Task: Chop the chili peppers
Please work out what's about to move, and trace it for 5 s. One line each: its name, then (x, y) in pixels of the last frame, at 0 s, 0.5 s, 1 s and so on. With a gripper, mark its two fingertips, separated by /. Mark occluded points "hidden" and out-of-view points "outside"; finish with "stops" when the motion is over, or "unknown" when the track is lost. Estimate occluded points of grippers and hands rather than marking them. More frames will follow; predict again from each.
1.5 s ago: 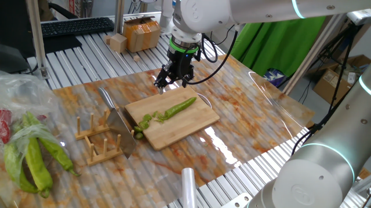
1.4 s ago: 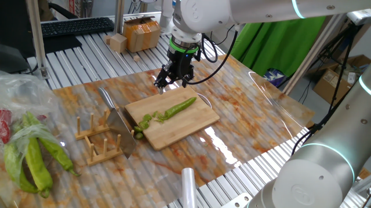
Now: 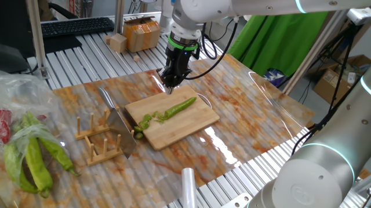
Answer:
gripper: (168, 93)/(168, 93) (168, 93)/(168, 93) (166, 94)/(166, 94) (164, 96)/(164, 96) (159, 99)/(161, 99) (147, 102)/(161, 100) (139, 103)/(155, 101) (132, 102)/(148, 101) (128, 103)/(144, 102) stops

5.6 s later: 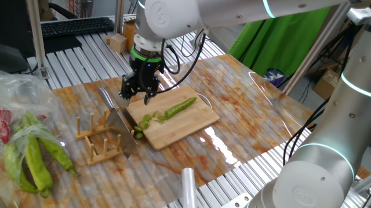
gripper: (127, 106)/(144, 104) (130, 106)/(140, 105) (130, 106)/(140, 105) (129, 107)/(139, 106) (117, 111)/(128, 110) (111, 115)/(123, 114) (111, 119)/(127, 117) (113, 125)/(124, 124) (110, 128)/(127, 126) (114, 130)/(125, 129) (113, 131)/(124, 130)

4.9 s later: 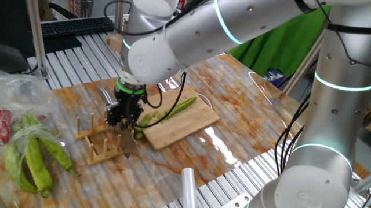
steel cleaver: (119, 125) (119, 125) (119, 125) (119, 125) (118, 125) (117, 123) (118, 118) (123, 103) (130, 93) (141, 89) (148, 86)
gripper: (114, 130)/(125, 129) (113, 132)/(124, 131) (113, 133)/(123, 132) (112, 133)/(123, 132) (113, 134)/(122, 133) (114, 134)/(116, 134) (115, 129)/(115, 129) (117, 115)/(117, 115) (124, 100)/(124, 100) (137, 95)/(137, 95) (146, 93)/(146, 93)

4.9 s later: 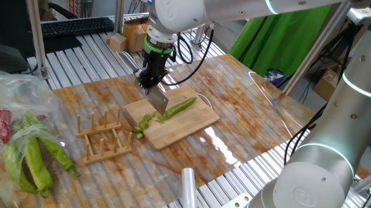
steel cleaver: (148, 87) (150, 84) (152, 82) (152, 82) (152, 82) (161, 82) (170, 85) (173, 90) (173, 94) stops
gripper: (146, 93)/(146, 93) (149, 89)/(149, 89) (149, 89)/(149, 89) (149, 89)/(150, 89) (149, 89)/(150, 89) (154, 89)/(154, 89) (168, 90)/(168, 90) (172, 97)/(172, 96) (172, 100)/(172, 100) stops

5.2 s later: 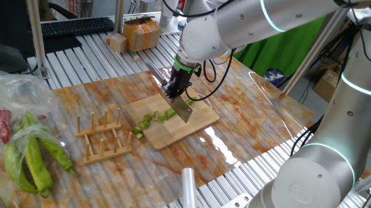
steel cleaver: (171, 95) (169, 97) (167, 100) (165, 103) (166, 102) (166, 103) (166, 104) (167, 105) (165, 104) (165, 101) (167, 96)
gripper: (170, 102)/(170, 102) (167, 107)/(167, 107) (164, 108)/(164, 108) (164, 108)/(164, 108) (164, 107)/(165, 106) (164, 109)/(164, 109) (162, 109)/(162, 109) (164, 111)/(165, 111) (162, 109)/(162, 109) (163, 107)/(163, 107) (166, 102)/(166, 102)

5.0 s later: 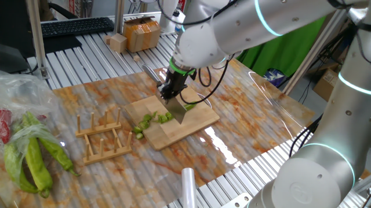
steel cleaver: (167, 96) (169, 96) (168, 103) (167, 104) (166, 103) (170, 97) (172, 96) (170, 98) (168, 103) stops
gripper: (166, 102)/(166, 102) (167, 103)/(168, 103) (166, 110)/(166, 110) (165, 110)/(165, 110) (165, 108)/(165, 108) (168, 103)/(168, 103) (171, 102)/(171, 102) (169, 106)/(169, 105) (167, 109)/(167, 109) stops

